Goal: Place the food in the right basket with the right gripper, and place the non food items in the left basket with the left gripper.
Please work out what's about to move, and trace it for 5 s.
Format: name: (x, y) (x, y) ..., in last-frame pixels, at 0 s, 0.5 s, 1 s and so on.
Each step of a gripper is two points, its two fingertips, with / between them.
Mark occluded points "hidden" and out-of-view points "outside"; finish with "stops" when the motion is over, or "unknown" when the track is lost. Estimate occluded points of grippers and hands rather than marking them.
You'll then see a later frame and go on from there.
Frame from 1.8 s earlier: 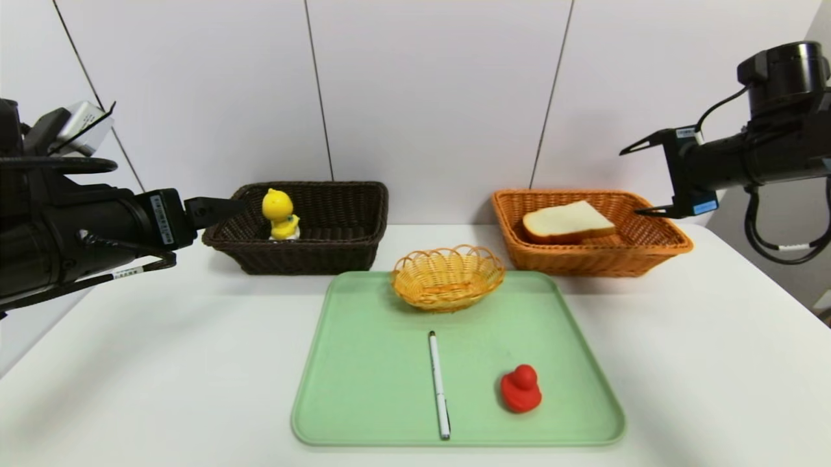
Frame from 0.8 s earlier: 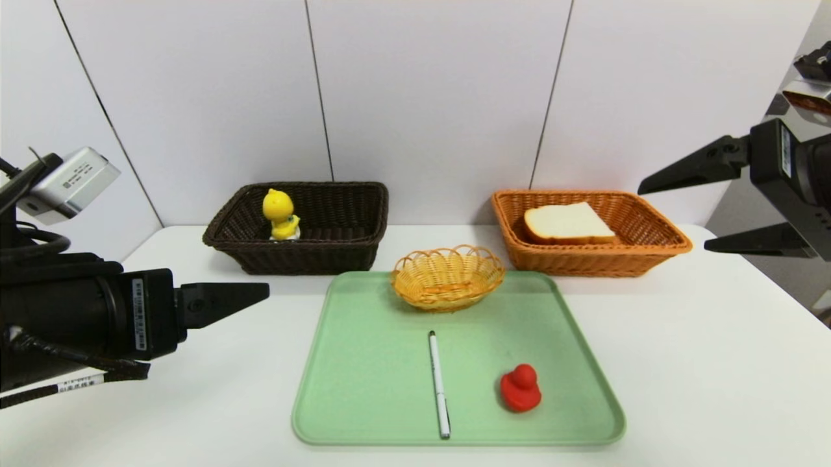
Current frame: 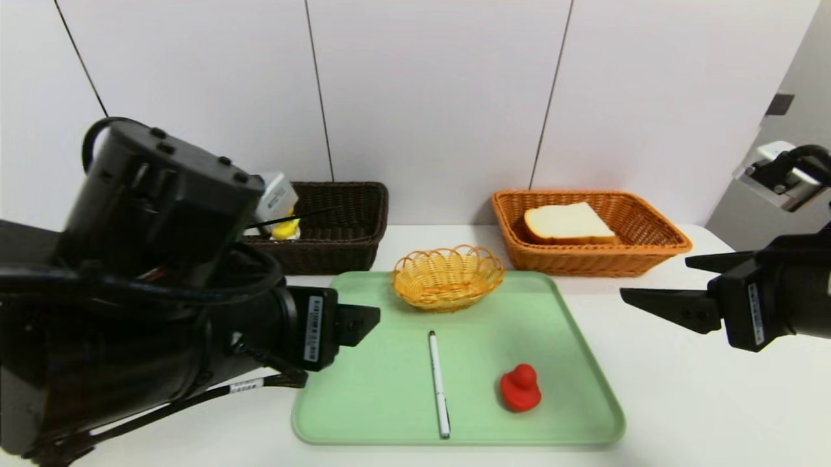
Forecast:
white pen: (439, 384) (439, 384) (439, 384) (439, 384) (439, 384) (439, 384) (439, 384) (439, 384) (439, 384) (439, 380) (422, 365)
robot's left gripper: (296, 303)/(382, 310) (355, 321)/(440, 333) (392, 334)/(472, 345) (403, 359)/(480, 364) (400, 372)/(475, 378) (398, 374)/(473, 380) (400, 376)/(474, 381) (401, 378)/(474, 383) (430, 388)/(452, 389) (440, 385)/(442, 385) (421, 373)/(424, 373)
robot's right gripper: (638, 283)/(709, 254) (672, 289)/(754, 275) (674, 298)/(755, 290) (674, 300)/(754, 295) (674, 300)/(754, 295) (678, 299)/(759, 294) (683, 298)/(764, 294) (685, 300)/(767, 295) (692, 299)/(774, 294) (700, 301)/(782, 296) (702, 305)/(784, 299)

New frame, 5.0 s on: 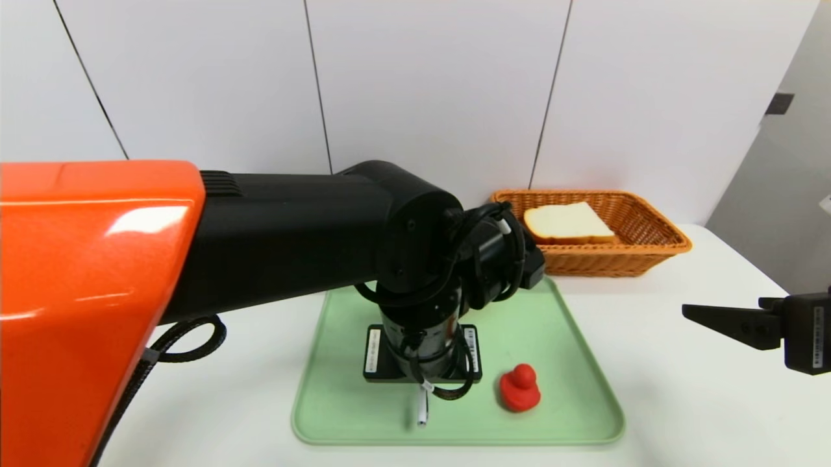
white pen: (422, 365) (387, 349) (335, 215) (315, 187) (311, 207) (298, 223) (291, 229) hidden (291, 230) stops
robot's left gripper: (421, 373)/(424, 373) (383, 359)/(386, 359) (337, 216)/(339, 215) (321, 186)/(323, 185) (320, 213)/(321, 213) (310, 229)/(331, 212) (296, 190)/(342, 171) (321, 227)/(382, 217) (382, 298)/(439, 323) (426, 343)/(479, 405) (452, 348)/(502, 416)
robot's right gripper: (702, 305)/(784, 299) (700, 307)/(782, 302) (688, 317)/(769, 311) (681, 298)/(761, 298) (676, 290)/(756, 290) (673, 289)/(752, 290) (672, 292)/(751, 294) (672, 298)/(750, 305) (676, 307)/(754, 318) (679, 304)/(755, 317) (674, 297)/(748, 310)

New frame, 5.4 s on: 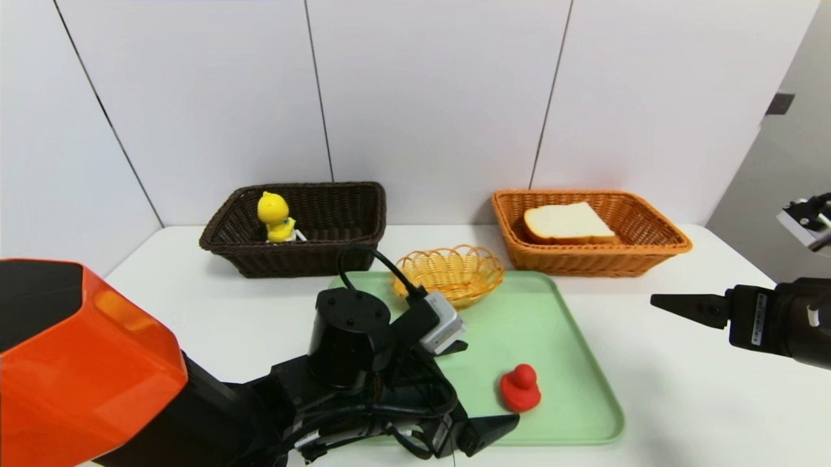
red rubber duck: (521, 389) (521, 389) (521, 389) (521, 389) (521, 389) (519, 380) (529, 340) (494, 210) (378, 149) (333, 172) (325, 197)
robot's left gripper: (467, 350)/(519, 417) (486, 359)/(540, 429) (497, 355)/(551, 424) (503, 357)/(557, 424) (501, 361)/(552, 424) (515, 373)/(538, 401) (526, 335)/(550, 358) (504, 210)/(535, 220) (355, 138)/(378, 138) (330, 184)/(349, 184) (327, 204)/(344, 204)
robot's right gripper: (668, 296)/(742, 310) (669, 294)/(744, 309) (669, 294)/(743, 309) (669, 291)/(744, 306) (669, 291)/(743, 305) (669, 292)/(743, 306) (667, 292)/(740, 306) (664, 287)/(737, 301) (659, 279)/(731, 294) (656, 271)/(727, 285) (656, 270)/(728, 284)

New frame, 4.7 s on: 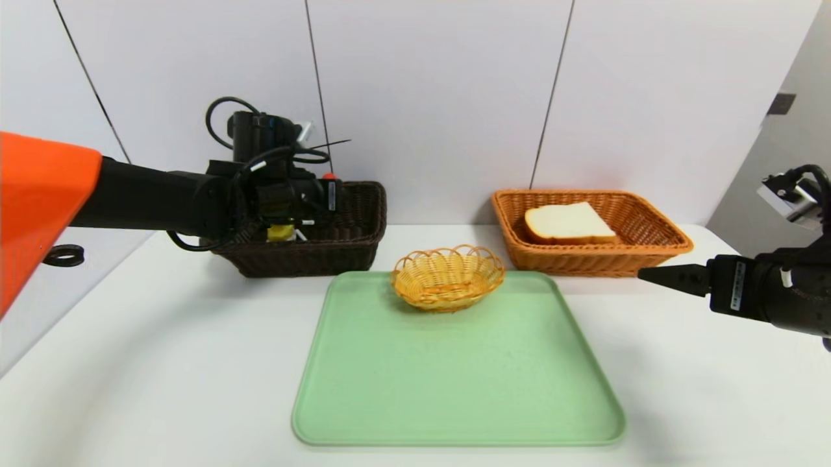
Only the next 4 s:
red rubber duck: (328, 187) (330, 213) (340, 241) hidden hidden hidden hidden hidden hidden
robot's left gripper: (330, 195)/(348, 195) (325, 207)/(346, 206) (314, 198)/(351, 197) (249, 143)/(307, 150) (17, 141)/(121, 146) outside outside outside outside
robot's right gripper: (655, 270)/(727, 285) (656, 270)/(728, 284) (657, 269)/(729, 282) (671, 238)/(736, 220) (705, 235)/(771, 208) (826, 323)/outside outside stops

